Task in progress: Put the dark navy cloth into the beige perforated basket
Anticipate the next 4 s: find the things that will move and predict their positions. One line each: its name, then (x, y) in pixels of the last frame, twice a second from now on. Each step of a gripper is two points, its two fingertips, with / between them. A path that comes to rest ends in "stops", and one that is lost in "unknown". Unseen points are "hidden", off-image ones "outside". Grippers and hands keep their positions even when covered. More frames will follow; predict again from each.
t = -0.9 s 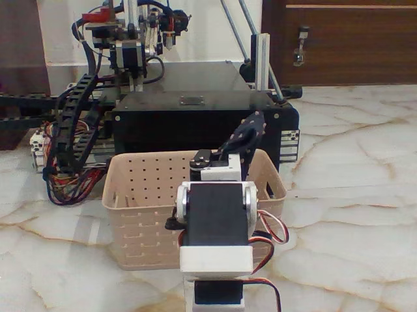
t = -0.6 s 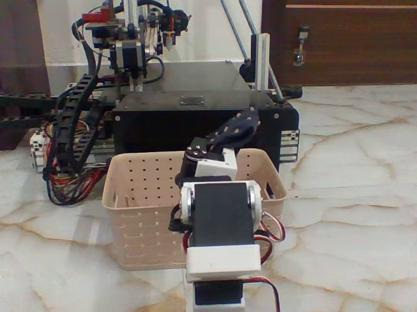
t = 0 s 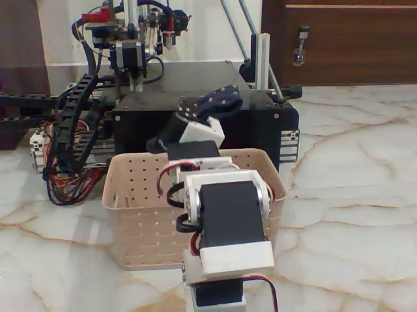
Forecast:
dark navy dotted cloth: (197, 118) (173, 122) (164, 140) (169, 162) (174, 184) (179, 205) stops
robot gripper: (206, 114)/(214, 120) (193, 97)/(200, 103) (182, 126)/(192, 131) (186, 136)/(201, 140) (190, 146)/(211, 149) (194, 155)/(220, 157) (204, 157)/(224, 158) (214, 159)/(227, 159) (220, 161)/(229, 159)

